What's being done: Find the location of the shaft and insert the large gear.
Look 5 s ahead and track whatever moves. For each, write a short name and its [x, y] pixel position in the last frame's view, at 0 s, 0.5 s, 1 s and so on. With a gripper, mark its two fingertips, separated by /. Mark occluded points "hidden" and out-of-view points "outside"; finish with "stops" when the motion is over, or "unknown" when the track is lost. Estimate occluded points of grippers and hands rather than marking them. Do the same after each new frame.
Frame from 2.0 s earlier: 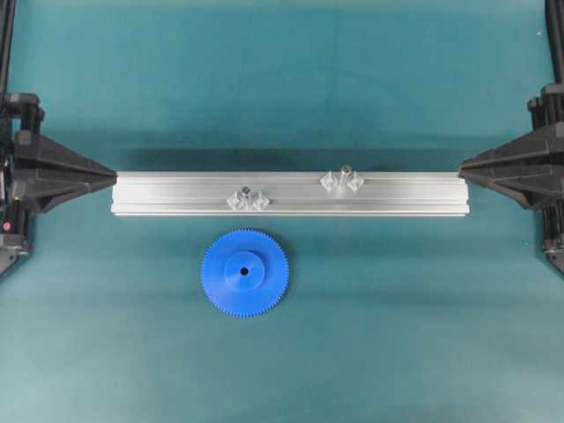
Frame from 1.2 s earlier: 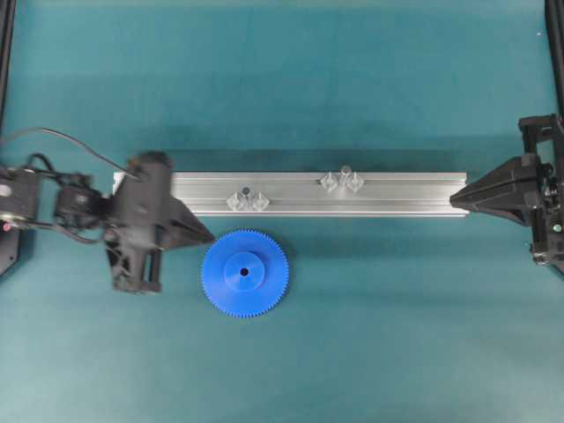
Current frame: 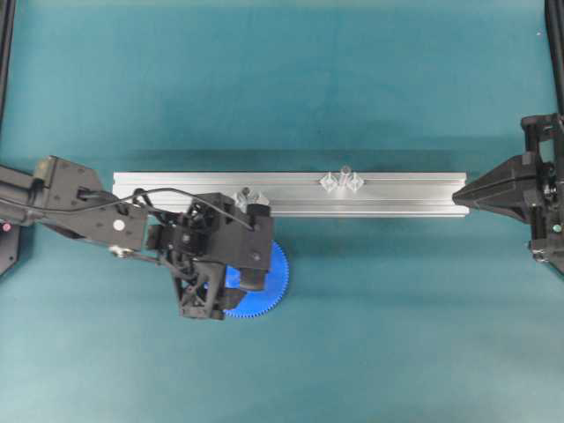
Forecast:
large blue gear: [245, 273] [245, 273] [249, 274] [254, 274] [279, 229] [319, 180] [339, 172] [348, 168] [344, 177] [347, 174] [348, 169]
robot's left gripper: [264, 247]/[257, 303] [262, 249]/[255, 305] [261, 250]/[254, 304] [266, 256]/[260, 299] [294, 221]/[291, 269] [333, 150]/[333, 201] [363, 147]/[361, 196] [370, 139]/[366, 189] [367, 154]/[364, 201] [367, 135]/[365, 181] [368, 135]/[366, 181]
robot's right gripper: [459, 192]/[459, 192] [464, 191]/[464, 191] [465, 191]/[465, 191] [467, 192]/[467, 192] [474, 190]/[474, 190] [478, 191]/[478, 191] [481, 187]/[481, 187] stops

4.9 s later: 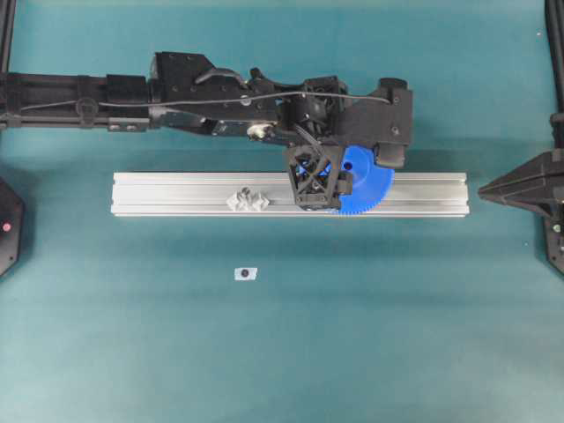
robot's left gripper: [367, 135]/[365, 181] [369, 135]/[368, 181] [370, 129]/[368, 184] [381, 121]/[379, 178] [385, 123]/[384, 183] [349, 117]/[352, 182] [291, 122]/[294, 188] [235, 129]/[237, 194] [206, 136]/[206, 202] [204, 140]/[204, 205] [203, 142]/[203, 207]

